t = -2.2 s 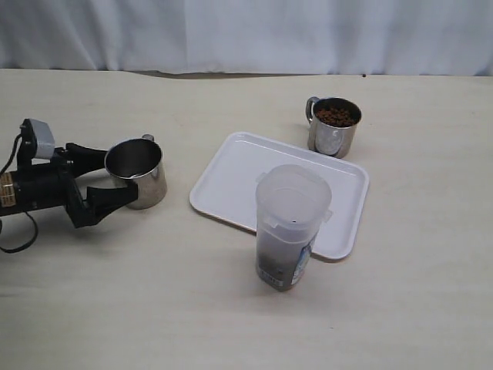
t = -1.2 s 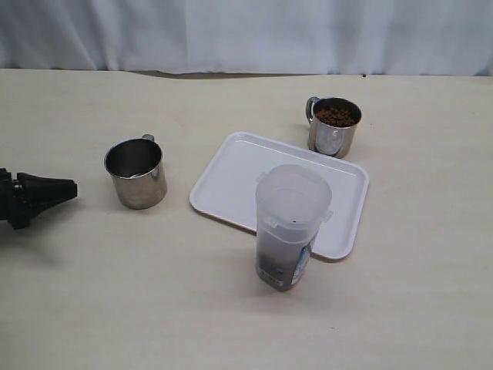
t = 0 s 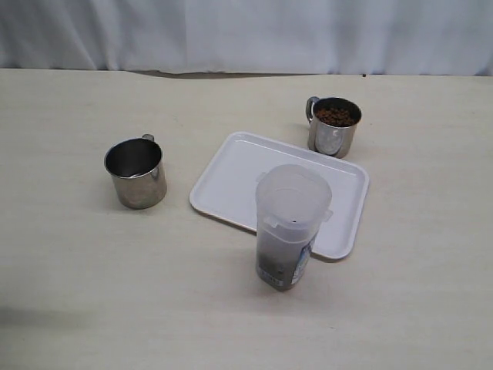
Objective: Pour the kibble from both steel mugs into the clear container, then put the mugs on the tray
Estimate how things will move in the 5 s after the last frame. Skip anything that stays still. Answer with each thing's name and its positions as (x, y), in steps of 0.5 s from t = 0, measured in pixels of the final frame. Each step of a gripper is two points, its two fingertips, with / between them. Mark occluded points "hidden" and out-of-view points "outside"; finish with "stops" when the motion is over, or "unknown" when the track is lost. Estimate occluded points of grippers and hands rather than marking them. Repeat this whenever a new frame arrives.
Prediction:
robot's right gripper: outside outside outside outside outside outside outside (467, 148)/(471, 148) (392, 155)/(394, 153) (351, 151)/(373, 134) (332, 145)/(359, 129)

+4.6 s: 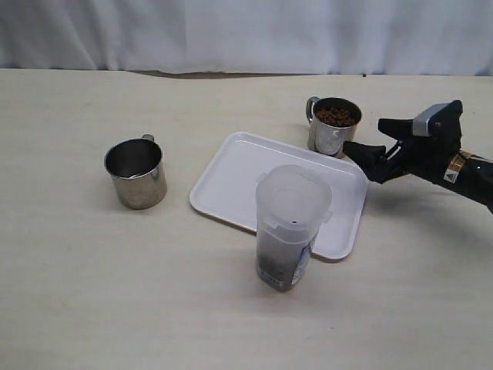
steel mug with handle: (334, 127) (334, 127) (334, 127) (333, 125) (333, 123) (333, 123) (334, 123) (335, 122) (344, 116) (382, 94) (401, 95)
robot's right gripper: (347, 142)/(374, 125) (329, 144)/(356, 128) (324, 136)/(352, 121) (329, 124)/(359, 111) (309, 123)/(338, 109) (310, 123)/(339, 110) (314, 118)/(344, 107) (314, 116)/(344, 105) (321, 112)/(348, 104) (354, 63)/(389, 52) (376, 99)/(422, 77)

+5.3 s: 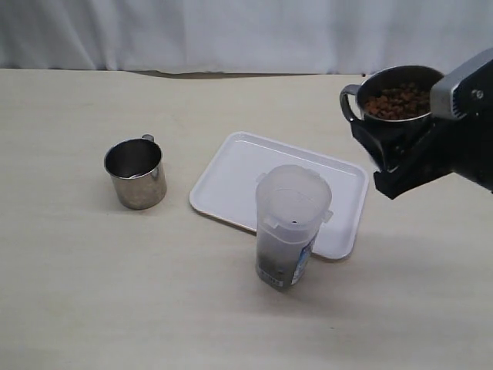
steel mug with handle: (396, 118) (385, 131) (377, 118) (371, 111) (353, 114) (347, 112) (340, 114) (335, 116) (333, 113) (331, 106) (331, 106)
robot's right gripper: (359, 121)/(404, 89) (353, 144)/(391, 100) (347, 125)/(382, 73) (341, 128)/(374, 74) (323, 133)/(347, 77) (321, 125)/(345, 68) (317, 127)/(339, 70) (313, 133)/(329, 77) (309, 130)/(323, 72) (308, 123)/(330, 67) (310, 125)/(325, 67)

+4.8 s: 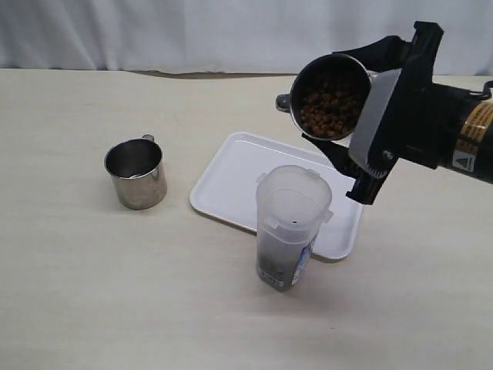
steel mug with handle: (332, 105) (329, 109) (326, 111) (324, 111) (324, 119) stops
robot's right gripper: (308, 122)/(329, 65) (307, 125)/(318, 66) (304, 128)/(310, 69) (303, 127)/(307, 68) (306, 133)/(304, 79) (306, 139)/(300, 86) stops

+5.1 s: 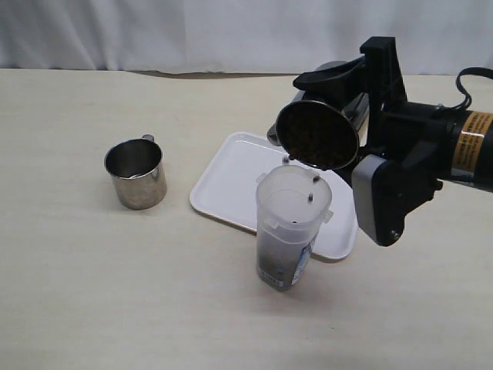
steel mug with handle: (321, 119) (321, 119) (320, 118) (320, 117) (320, 116) (318, 115) (318, 113) (317, 111) (316, 109) stops
robot's right gripper: (307, 137)/(297, 88) (307, 137)/(297, 88) (307, 136)/(296, 88) (308, 136)/(295, 89) (307, 135)/(295, 88) (305, 133)/(292, 87) (305, 133)/(291, 87) (305, 132)/(289, 89) (301, 129)/(285, 88) stops

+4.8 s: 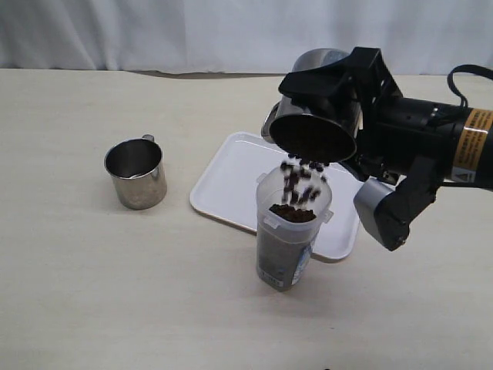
steel mug with handle: (315, 106) (315, 106) (314, 104) (314, 102) (313, 99) (311, 97) (311, 97) (311, 96) (310, 96) stops
robot's right gripper: (302, 127)/(284, 90) (303, 126)/(283, 91) (302, 124)/(281, 92) (304, 122)/(280, 95) (301, 118)/(276, 96) (296, 115)/(272, 95) (296, 115)/(271, 95) (297, 111)/(270, 99) (295, 107)/(266, 101) (295, 103)/(265, 105) (295, 103)/(265, 105)

